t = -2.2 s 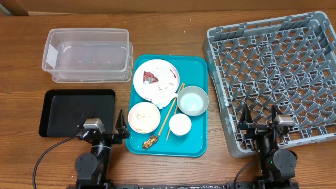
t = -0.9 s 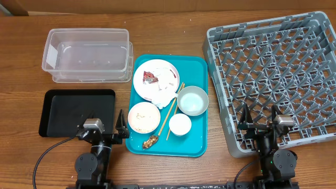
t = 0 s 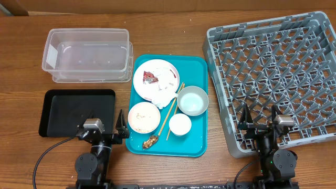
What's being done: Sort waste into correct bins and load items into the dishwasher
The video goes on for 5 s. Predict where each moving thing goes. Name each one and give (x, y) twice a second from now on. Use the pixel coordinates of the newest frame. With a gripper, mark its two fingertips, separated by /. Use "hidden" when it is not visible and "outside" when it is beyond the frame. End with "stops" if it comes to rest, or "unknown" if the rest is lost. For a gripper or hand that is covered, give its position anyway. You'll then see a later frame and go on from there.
robot's left gripper: (95, 112)/(121, 111) (95, 112)/(121, 111) (95, 112)/(121, 111) (98, 111)/(123, 111) (97, 102)/(124, 100) (99, 96)/(126, 94) (111, 70)/(137, 72) (149, 65)/(168, 75) (158, 78)/(160, 80) (157, 72)/(157, 72) (115, 47)/(115, 47)
robot's right gripper: (245, 105)/(272, 106) (245, 105)/(272, 106) (245, 105)/(272, 106) (245, 104)/(272, 105) (246, 104)/(273, 107) (245, 97)/(273, 101) (243, 98)/(271, 103) stops

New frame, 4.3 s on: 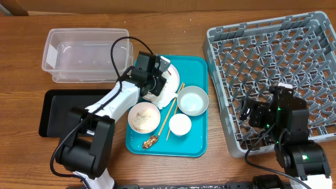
crumpled white napkin: (164, 80) hidden hidden (105, 68) (105, 68) (105, 68) (105, 68) hidden (105, 68) stops
red wrapper: (156, 81) (156, 81) (156, 81) (156, 81) (159, 81) (156, 54) (114, 37) hidden (113, 59) (113, 59) hidden
crumpled white napkin: (164, 99) (164, 99) (164, 99) (164, 99) (164, 99) (164, 99) (164, 99) (164, 99) (164, 99) (154, 95) (135, 70)
robot's left gripper: (158, 80)/(158, 80) (133, 48)/(133, 48) (102, 48)/(117, 49) (141, 63)/(156, 67) (150, 81)/(152, 82) (144, 59)/(144, 59) (101, 46)/(110, 46) (128, 60)/(141, 62) (155, 83)/(167, 89) (155, 95)/(155, 95) (133, 57)/(133, 57)

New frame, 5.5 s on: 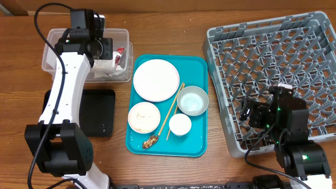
white cup: (180, 125) (180, 125) (180, 125) (180, 125) (180, 125) (178, 125) (183, 111) (192, 88) (199, 71) (203, 76) (204, 77)
robot's left gripper: (96, 49)/(110, 50) (120, 76)/(136, 76) (137, 86)/(153, 86) (155, 97)/(171, 100) (164, 122)/(175, 126) (168, 125)/(169, 125) (174, 82)/(174, 82) (182, 67)/(182, 67) (190, 73)/(190, 73) (192, 75)/(192, 75) (192, 75)/(192, 75)
robot's right gripper: (242, 100)/(270, 105) (242, 100)/(270, 105) (242, 101)/(270, 105) (241, 101)/(268, 105) (241, 101)/(268, 105) (241, 101)/(268, 105) (238, 90)/(265, 93) (202, 96)/(212, 81) (200, 88)/(210, 67) (202, 90)/(207, 69) (202, 87)/(206, 71)

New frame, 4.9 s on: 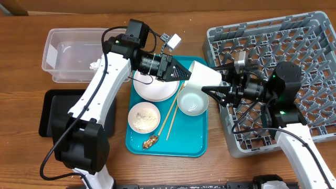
white cup: (204, 77) (203, 78) (208, 82) (277, 74) (312, 91) (313, 106) hidden hidden (311, 107) stops
robot's left gripper: (192, 75)/(192, 75) (188, 77)/(192, 76) (156, 83)/(166, 80) (117, 78)/(133, 76) (115, 77)/(131, 75) (115, 77)/(131, 75) (114, 77)/(132, 75) (114, 78)/(132, 76) stops
robot's right gripper: (202, 87)/(207, 71) (202, 89)/(206, 74) (207, 89)/(216, 83) (273, 67)/(289, 74) (318, 96)/(330, 110) (314, 95)/(334, 117) (311, 92)/(330, 114) (286, 73)/(303, 90) (205, 85)/(228, 86) (189, 103)/(212, 108) (198, 105)/(204, 107)

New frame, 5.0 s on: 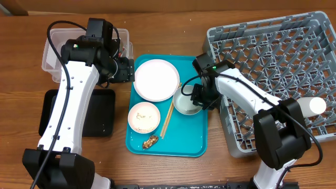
pale grey bowl: (188, 100) (186, 100) (200, 68) (277, 17) hidden (317, 41) (305, 54) hidden hidden (298, 61) (298, 61)
robot's left gripper: (112, 78)/(133, 76) (112, 78)/(133, 76) (112, 78)/(134, 75) (112, 77)/(134, 75) (112, 76)/(134, 74) (112, 76)/(134, 73) (112, 76)/(134, 73) (111, 76)/(134, 73) (112, 80)/(135, 77) (139, 101)/(161, 103) (151, 118)/(168, 120)
robot's right gripper: (198, 105)/(204, 107) (201, 106)/(201, 106) (221, 71)/(222, 71) (307, 27)/(307, 27) outside (327, 56)/(327, 56) (291, 58)/(306, 59) (264, 45)/(287, 49) (207, 65)/(223, 65) (223, 82)/(245, 84) (226, 83)/(248, 85)

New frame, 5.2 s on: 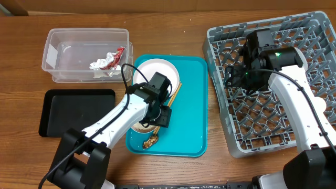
pale pink bowl: (144, 118) (144, 118) (141, 114) (138, 111) (129, 108) (109, 104) (97, 102) (92, 101) (85, 100) (83, 98) (82, 97)
white rice: (144, 120) (144, 120) (141, 116) (138, 113) (128, 110) (106, 108) (94, 110) (91, 118) (89, 118) stops
robot's left gripper: (152, 120)/(166, 122) (153, 118)/(162, 119) (156, 120)/(158, 120) (155, 118)/(156, 118) (134, 105)/(134, 105) (106, 95)/(106, 95) (101, 96)/(101, 96) (89, 94)/(89, 94) (80, 94)/(80, 94) (78, 93)/(78, 92) (78, 92)/(78, 92)

